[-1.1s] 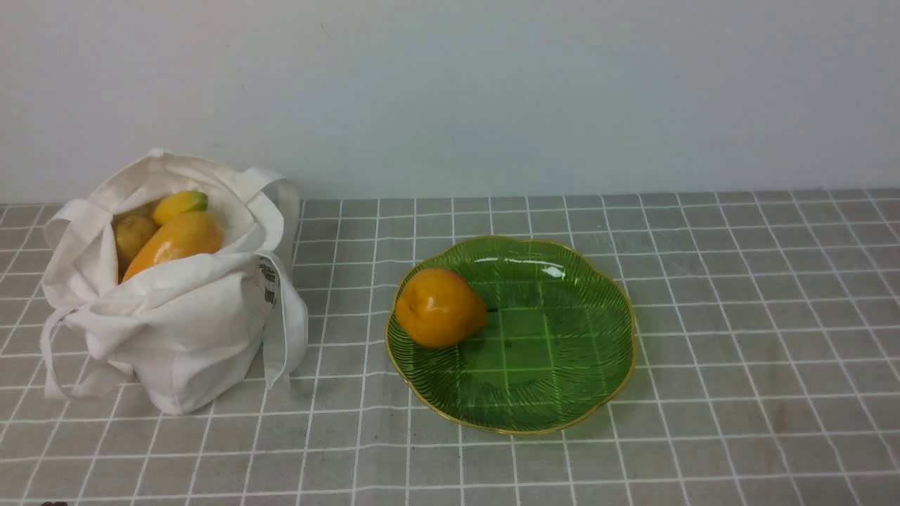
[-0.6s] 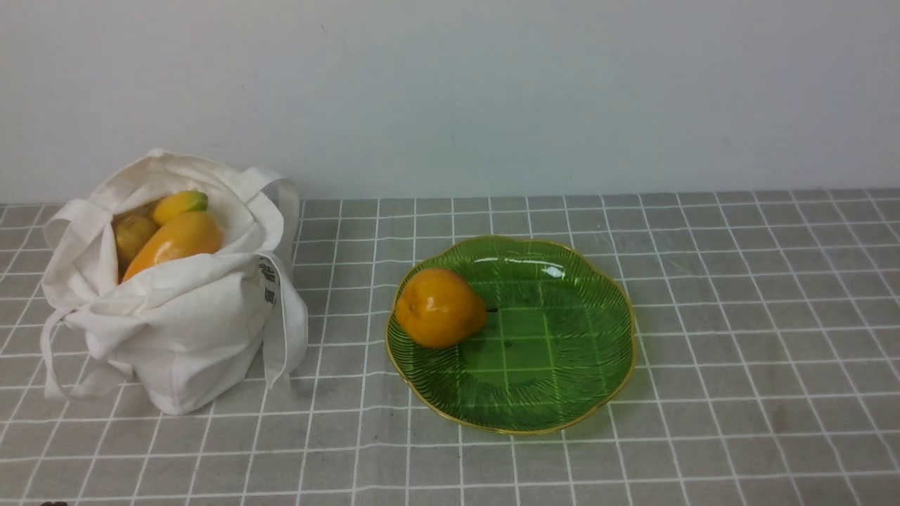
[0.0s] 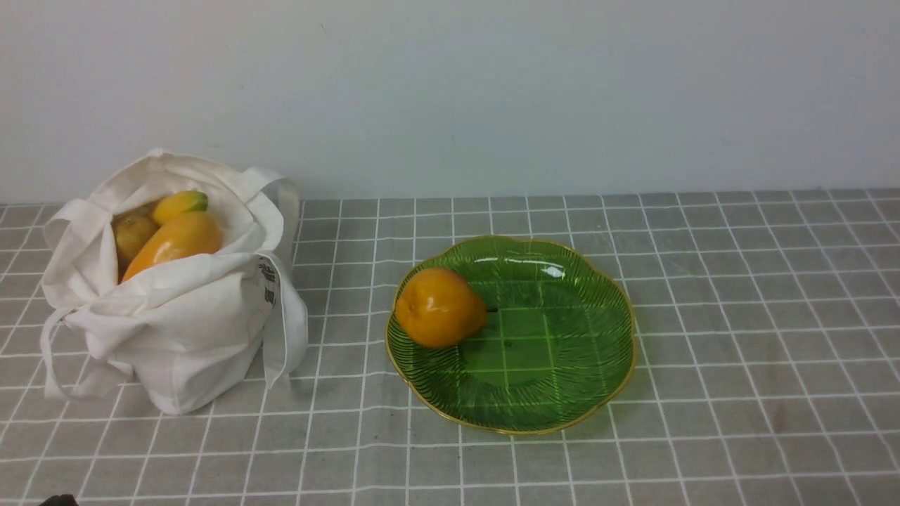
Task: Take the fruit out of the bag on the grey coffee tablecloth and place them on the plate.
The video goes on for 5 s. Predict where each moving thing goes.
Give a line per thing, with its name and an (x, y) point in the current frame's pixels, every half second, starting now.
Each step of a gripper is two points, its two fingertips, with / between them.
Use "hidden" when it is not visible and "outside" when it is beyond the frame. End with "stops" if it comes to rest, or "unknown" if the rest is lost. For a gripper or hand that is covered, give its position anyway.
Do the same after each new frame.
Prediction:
elongated orange mango: (172, 254) (172, 254) (172, 254) (172, 254) (172, 254) (164, 252) (128, 215) (335, 223) (518, 316) (525, 327) (525, 321)
robot's left gripper: outside outside (96, 239)/(96, 239) (145, 190)/(145, 190) (167, 192)/(218, 206) (165, 240)/(213, 253) (123, 172)/(182, 184) (390, 154)/(443, 167) (531, 288)/(572, 315) (519, 268)/(580, 304) (344, 7)/(344, 7)

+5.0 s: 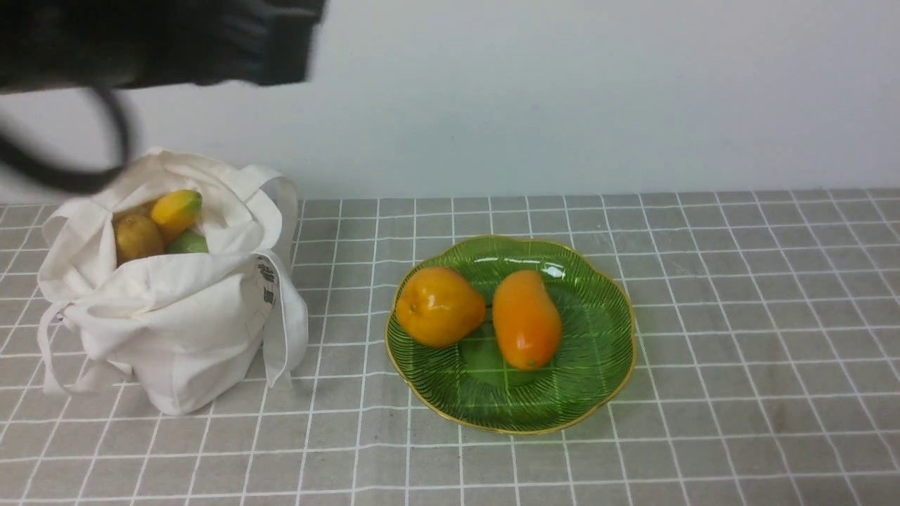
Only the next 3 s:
robot's left gripper: outside outside outside (44, 454)/(44, 454) outside stops

